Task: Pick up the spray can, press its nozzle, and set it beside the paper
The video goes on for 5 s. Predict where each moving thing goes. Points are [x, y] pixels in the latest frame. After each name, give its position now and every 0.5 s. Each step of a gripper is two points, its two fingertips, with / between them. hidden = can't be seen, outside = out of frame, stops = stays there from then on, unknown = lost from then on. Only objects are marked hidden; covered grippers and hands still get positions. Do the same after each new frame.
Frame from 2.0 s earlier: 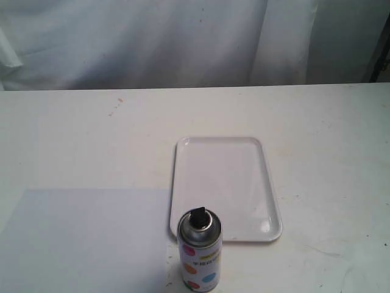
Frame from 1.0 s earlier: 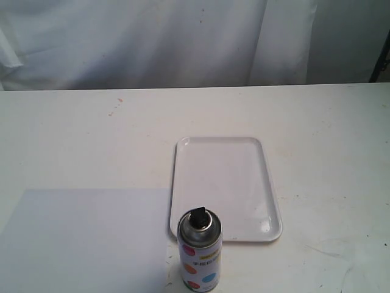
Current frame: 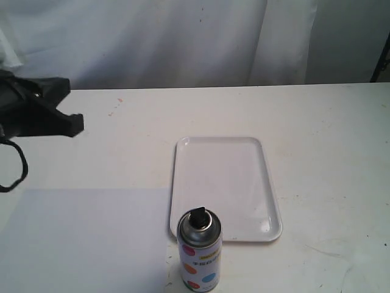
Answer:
left gripper: [82, 122]/[69, 85] [101, 152]/[94, 139] [110, 166]/[105, 163] [132, 219]/[127, 216] [155, 266]/[152, 261] [167, 266]/[158, 244] [179, 266]/[163, 227] [187, 268]/[167, 219] [188, 270]/[168, 222] [188, 272]/[169, 225] [189, 276]/[170, 229]

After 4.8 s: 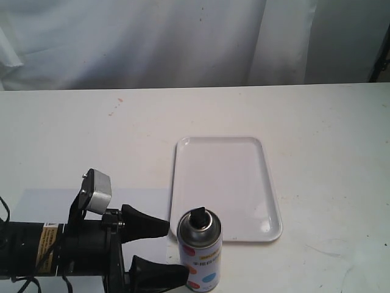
spray can with colorful dots: [200, 253] [200, 253] [200, 253] [208, 251] [211, 249] [211, 249] [211, 249] [211, 249] [213, 250] [217, 246] [213, 230]
left gripper: [189, 273]/[169, 226] [189, 281]/[172, 233] [188, 288]/[174, 239] [197, 292]/[186, 253] [201, 292]/[189, 247] [215, 269]/[193, 220] [224, 261]/[198, 212] [229, 265]/[202, 216] [243, 268]/[214, 217] [252, 265]/[224, 219] [239, 247]/[214, 213]

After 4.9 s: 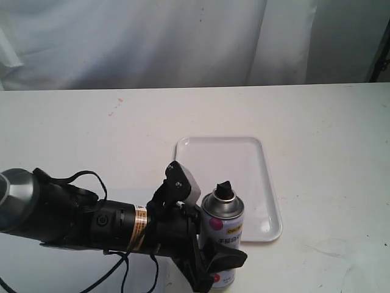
spray can with colorful dots: [221, 239] [181, 193] [122, 164] [53, 158] [30, 156] [33, 165] [35, 172] stops
left gripper: [247, 256]/[222, 220] [208, 211]/[184, 184] [151, 179]/[127, 160] [80, 168]/[53, 152] [47, 168]/[20, 149] [47, 182]/[25, 155] [47, 192]/[29, 161] stops
right gripper: outside outside outside outside outside outside outside outside [337, 149]/[339, 141] [267, 164]/[268, 158] [200, 147]/[200, 141]

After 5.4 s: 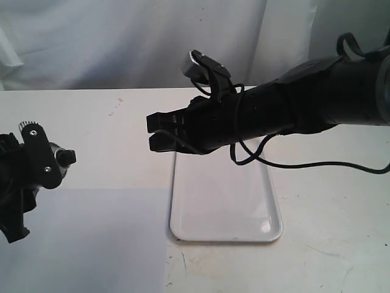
spray can with colorful dots: [29, 173] [43, 186] [44, 192] [48, 197] [51, 198] [52, 199] [49, 200] [50, 200] [58, 196] [84, 177] [123, 141]
left gripper: [38, 194]/[26, 161] [52, 214]/[40, 172] [53, 220]/[42, 177] [58, 226]/[46, 181] [61, 228]/[49, 182] [61, 229]/[50, 184] [58, 230]/[48, 184] [59, 230]/[49, 184] [69, 224]/[55, 182] [101, 198]/[82, 167] [151, 157]/[127, 137]
right gripper: [150, 145]/[150, 139] [148, 149]/[148, 143] [130, 164]/[130, 158] [115, 175]/[115, 169] [103, 181]/[103, 176] [99, 185]/[99, 180] [96, 192]/[96, 187] [106, 187]/[107, 182] [152, 167]/[152, 161] [225, 160]/[226, 146] [296, 190]/[299, 159]

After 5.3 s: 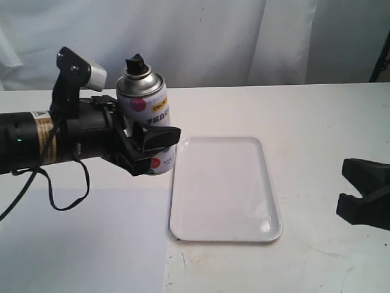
spray can with colorful dots: [146, 120] [186, 124] [212, 138] [221, 153] [224, 157] stops
left gripper: [180, 132]/[155, 118] [217, 137]/[198, 119] [238, 152]/[220, 133] [242, 167]/[226, 148] [249, 158]/[227, 133] [251, 148]/[228, 121] [230, 78]/[224, 67] [117, 92]/[113, 82] [49, 100]/[47, 91] outside outside
right gripper: [338, 208]/[344, 167] [366, 183]/[389, 145] [364, 183]/[388, 142] [363, 185]/[388, 145] [363, 186]/[388, 145] [363, 187]/[388, 146] [364, 187]/[388, 146] [360, 189]/[380, 147] [357, 187]/[376, 148] [358, 184]/[376, 148] [358, 184]/[376, 148]

